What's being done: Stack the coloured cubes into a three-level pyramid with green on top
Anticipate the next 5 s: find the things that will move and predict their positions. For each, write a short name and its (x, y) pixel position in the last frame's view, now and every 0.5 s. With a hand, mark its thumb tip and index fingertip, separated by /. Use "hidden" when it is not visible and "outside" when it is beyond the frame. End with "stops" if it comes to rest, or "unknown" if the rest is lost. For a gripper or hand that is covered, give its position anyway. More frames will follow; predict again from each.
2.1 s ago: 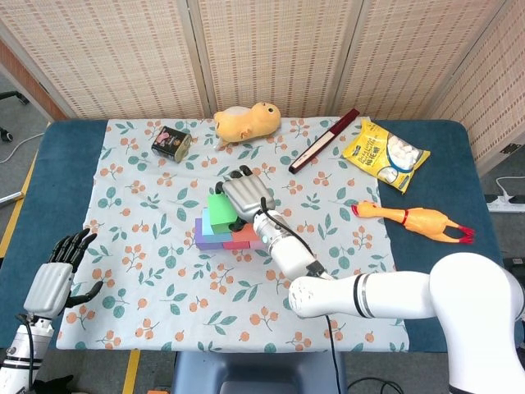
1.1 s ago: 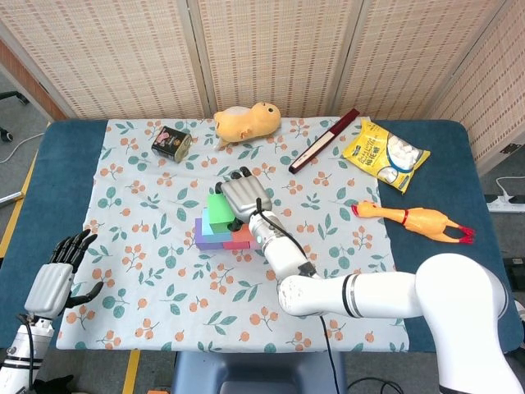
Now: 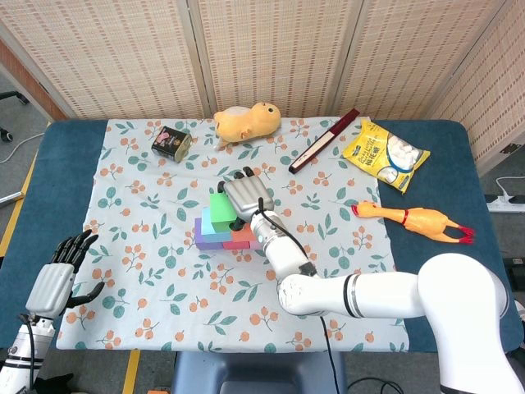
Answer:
left robot hand: (103, 282)/(98, 236) (104, 283)/(98, 236) (103, 283)/(98, 236) (104, 284)/(98, 236) (107, 282)/(102, 235) (116, 280)/(116, 232) (125, 282)/(126, 235) (126, 284)/(127, 237) stops
right robot hand: (230, 226)/(219, 191) (230, 227)/(218, 192) (230, 227)/(218, 192) (231, 227)/(215, 176) (232, 226)/(214, 175) (247, 223)/(229, 172) (249, 225)/(232, 173) (237, 226)/(218, 175) (231, 227)/(215, 184) (232, 227)/(219, 191) (234, 228)/(221, 192)

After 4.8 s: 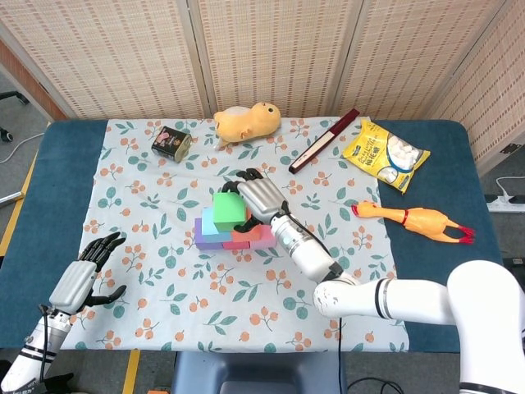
left robot hand: (126, 286)/(126, 239) (125, 286)/(124, 239) (125, 287)/(125, 239) (127, 287)/(128, 240) (137, 285)/(142, 245) (153, 275)/(163, 247) (166, 262)/(177, 238) (174, 259)/(186, 233) (180, 259)/(192, 234) stops
right robot hand: (235, 227)/(222, 191) (233, 229)/(220, 192) (232, 230)/(218, 183) (234, 230)/(218, 177) (258, 229)/(245, 176) (296, 230)/(287, 188) (299, 233)/(290, 206) (289, 236)/(279, 212) (283, 239)/(273, 215) stops

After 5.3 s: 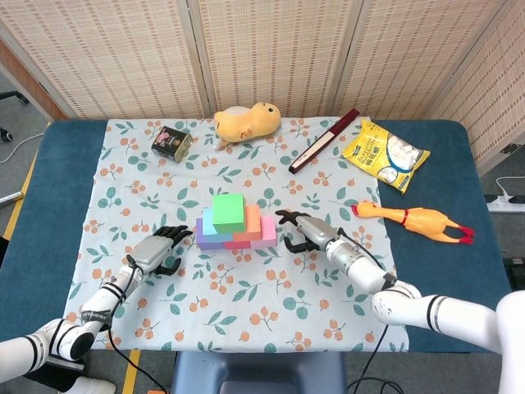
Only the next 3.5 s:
left robot hand: (180, 259)/(193, 233) (168, 254)/(180, 227) (180, 254)/(196, 226) (186, 254)/(201, 226) (189, 254)/(203, 226) (189, 253)/(203, 226) (172, 252)/(187, 223) (91, 252)/(94, 216)
right robot hand: (285, 237)/(276, 213) (292, 226)/(281, 198) (277, 230)/(265, 203) (269, 231)/(257, 204) (267, 232)/(256, 205) (267, 233)/(255, 206) (282, 227)/(271, 199) (363, 224)/(363, 180)

